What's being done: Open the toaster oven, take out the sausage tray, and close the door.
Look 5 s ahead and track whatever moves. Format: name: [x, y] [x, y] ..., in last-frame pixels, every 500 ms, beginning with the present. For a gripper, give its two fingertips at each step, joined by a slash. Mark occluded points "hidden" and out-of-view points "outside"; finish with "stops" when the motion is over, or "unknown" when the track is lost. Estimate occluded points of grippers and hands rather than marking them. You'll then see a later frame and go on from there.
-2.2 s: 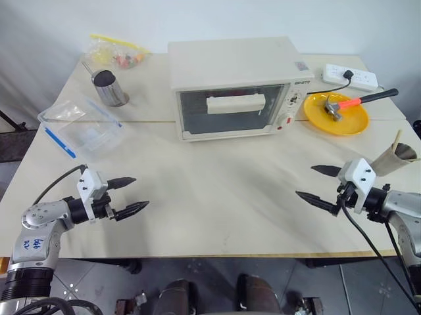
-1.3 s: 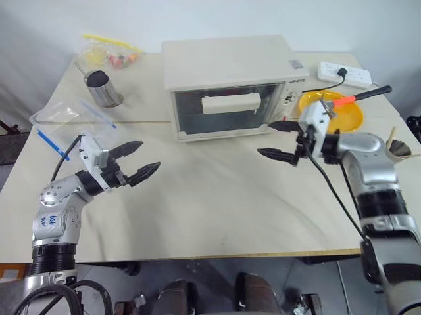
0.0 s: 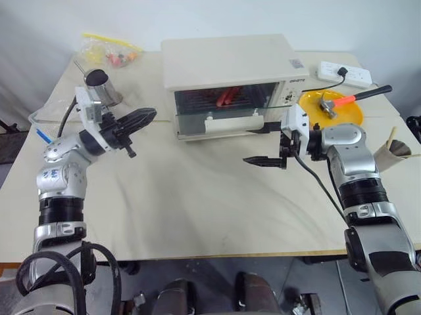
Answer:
glass toaster oven door with white handle: [228, 123] [231, 131] [232, 143] [231, 155] stops
metal baking tray: [216, 94] [218, 94] [218, 94] [217, 95] [216, 95] [212, 94] [214, 95] [214, 96] [214, 100] [217, 102] [216, 104]
left gripper: [155, 109]/[157, 113] [177, 118]/[179, 121] [194, 134]/[196, 137] [200, 152]/[201, 155] [186, 146]/[192, 150] [155, 123]/[175, 132] [145, 122]/[174, 132] [162, 117]/[188, 130] [166, 110]/[190, 124] [170, 110]/[190, 127] [181, 113]/[196, 134]
right gripper: [247, 131]/[243, 159] [262, 138]/[255, 166] [281, 146]/[274, 174] [276, 136]/[269, 166] [243, 111]/[235, 137] [231, 102]/[228, 120] [232, 105]/[230, 120] [231, 108]/[231, 113] [233, 112]/[232, 116] [235, 113]/[234, 117] [234, 115]/[234, 119]

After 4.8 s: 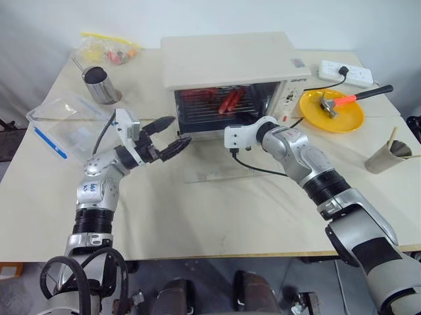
metal baking tray: [217, 103] [214, 106] [215, 113] [216, 121] [218, 128] [220, 136] [220, 140] [216, 143] [209, 150] [203, 156] [204, 164]
red sausage: [227, 102] [224, 104] [225, 112] [226, 121] [227, 128] [228, 136] [228, 138] [225, 139] [219, 145] [215, 150] [216, 158]
red sausage: [236, 99] [233, 101] [234, 108] [236, 117] [237, 124] [237, 131] [237, 133] [235, 133] [229, 138] [224, 142] [224, 150]
red sausage: [199, 93] [196, 94] [197, 100] [198, 109] [198, 115] [196, 124] [191, 128] [185, 131] [176, 139] [170, 146] [175, 158]
red sausage: [199, 98] [195, 100] [196, 107] [196, 115] [196, 122] [194, 130] [190, 135] [185, 137] [177, 145] [171, 152] [176, 163]
left gripper: [176, 117]/[191, 138] [190, 107]/[203, 129] [193, 105]/[206, 127] [191, 104]/[205, 125] [188, 103]/[203, 124] [183, 102]/[198, 121] [159, 112]/[174, 124] [159, 129]/[169, 136] [171, 144]/[175, 150] [181, 156]/[180, 160] [183, 165]/[181, 169]
right gripper: [236, 114]/[235, 118] [232, 117]/[232, 121] [233, 125]/[233, 129] [233, 135]/[233, 138] [233, 143]/[234, 146] [236, 150]/[237, 154] [239, 153]/[240, 157] [238, 154]/[239, 157] [234, 159]/[234, 163] [231, 163]/[232, 167] [230, 166]/[231, 176]

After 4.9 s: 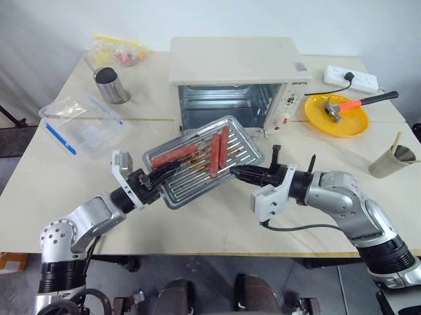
glass toaster oven door with white handle: [230, 156] [230, 157] [233, 157] [232, 157] [232, 157] [227, 146] [236, 109] stops
metal baking tray: [203, 161] [207, 175] [186, 171] [144, 175] [112, 173] [118, 171] [124, 177] [160, 176] [195, 175] [229, 178] [235, 182]
red sausage: [215, 155] [218, 169] [197, 160] [154, 162] [120, 159] [126, 158] [133, 165] [170, 167] [208, 169] [238, 178] [244, 184]
red sausage: [224, 147] [226, 161] [203, 150] [157, 153] [120, 150] [126, 150] [134, 156] [175, 158] [216, 161] [248, 174] [257, 183]
red sausage: [174, 156] [180, 169] [158, 171] [114, 181] [81, 186] [89, 184] [97, 188] [133, 178] [169, 167] [205, 162] [217, 166]
red sausage: [174, 160] [180, 173] [160, 175] [118, 184] [86, 188] [94, 186] [101, 190] [136, 181] [171, 171] [205, 167] [216, 170]
left gripper: [182, 162]/[180, 166] [187, 176]/[186, 180] [168, 175]/[168, 180] [130, 185]/[132, 189] [100, 186]/[103, 191] [107, 184]/[110, 189] [114, 190]/[116, 194] [145, 183]/[146, 187] [176, 176]/[175, 180] [208, 173]/[206, 175] [218, 172]/[214, 175]
right gripper: [230, 169]/[231, 172] [231, 157]/[234, 192] [268, 153]/[270, 187] [287, 165]/[287, 176] [285, 169]/[285, 171] [272, 152]/[272, 154] [264, 102]/[264, 104] [284, 121]/[283, 136] [303, 140]/[302, 167] [318, 138]/[316, 165] [321, 133]/[317, 162]

